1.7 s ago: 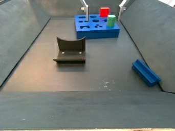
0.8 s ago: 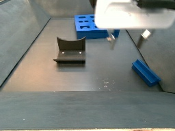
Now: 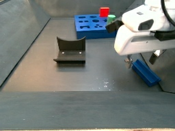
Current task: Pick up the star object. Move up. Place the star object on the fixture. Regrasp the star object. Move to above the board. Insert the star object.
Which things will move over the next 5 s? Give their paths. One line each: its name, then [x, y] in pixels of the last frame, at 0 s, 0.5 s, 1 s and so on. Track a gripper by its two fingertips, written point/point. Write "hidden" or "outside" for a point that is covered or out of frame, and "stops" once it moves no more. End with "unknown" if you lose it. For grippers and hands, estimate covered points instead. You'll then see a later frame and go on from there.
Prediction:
blue star peg: [146, 73] [146, 73] [146, 73] [144, 74] [145, 72] [147, 69] [151, 62] [155, 53] [161, 41] [151, 31] [141, 21]
gripper: [129, 67]/[150, 64] [129, 72]/[149, 68] [128, 74]/[148, 70] [133, 72]/[142, 70] [134, 73]/[143, 71] [136, 68]/[145, 67] [139, 61]/[148, 59] [142, 52]/[152, 50] [148, 40]/[159, 38] [150, 27]/[162, 26] [131, 18]/[143, 18]

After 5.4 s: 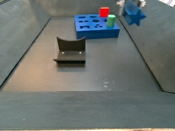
blue star peg: [132, 12] [118, 11] [105, 13] [91, 13] [79, 14] [74, 23] [71, 36] [70, 45] [70, 47] stops
gripper: [120, 14]/[132, 15] [108, 12]/[119, 12] [95, 12]/[106, 13] [83, 12]/[93, 13] [73, 11]/[83, 12] [65, 15]/[75, 15] [66, 32]/[75, 32] [66, 44]/[75, 43] [61, 44]/[80, 44] [58, 31]/[79, 31] [56, 17]/[79, 17]

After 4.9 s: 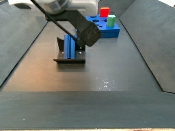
gripper: [56, 19]/[79, 19] [58, 3]/[80, 2] [58, 5]/[80, 2] [58, 6]/[80, 3] [58, 6]/[81, 3] [58, 5]/[82, 3] [57, 4]/[82, 2] [60, 18]/[83, 15] [62, 34]/[83, 32] [63, 44]/[82, 42] [62, 45]/[82, 43]

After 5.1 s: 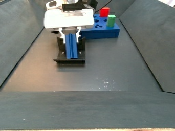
blue star peg: [71, 46] [68, 37] [64, 22] [61, 7] [63, 2] hidden hidden hidden hidden [107, 1] [107, 4]
gripper: [66, 44]/[78, 44] [64, 34]/[73, 34] [59, 14]/[70, 15] outside outside outside outside outside outside outside [104, 4]/[110, 5]

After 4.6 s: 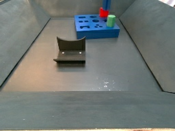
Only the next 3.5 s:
blue star peg: [107, 1] [107, 5] [107, 9] [107, 11] [109, 13] [109, 15] [106, 16] [104, 18]
gripper: outside [103, 5]/[109, 6] [103, 7]/[109, 8] [104, 8]/[110, 9] [106, 9]/[112, 10] [106, 11]/[112, 12] [103, 13]/[109, 14] [99, 16]/[105, 16]

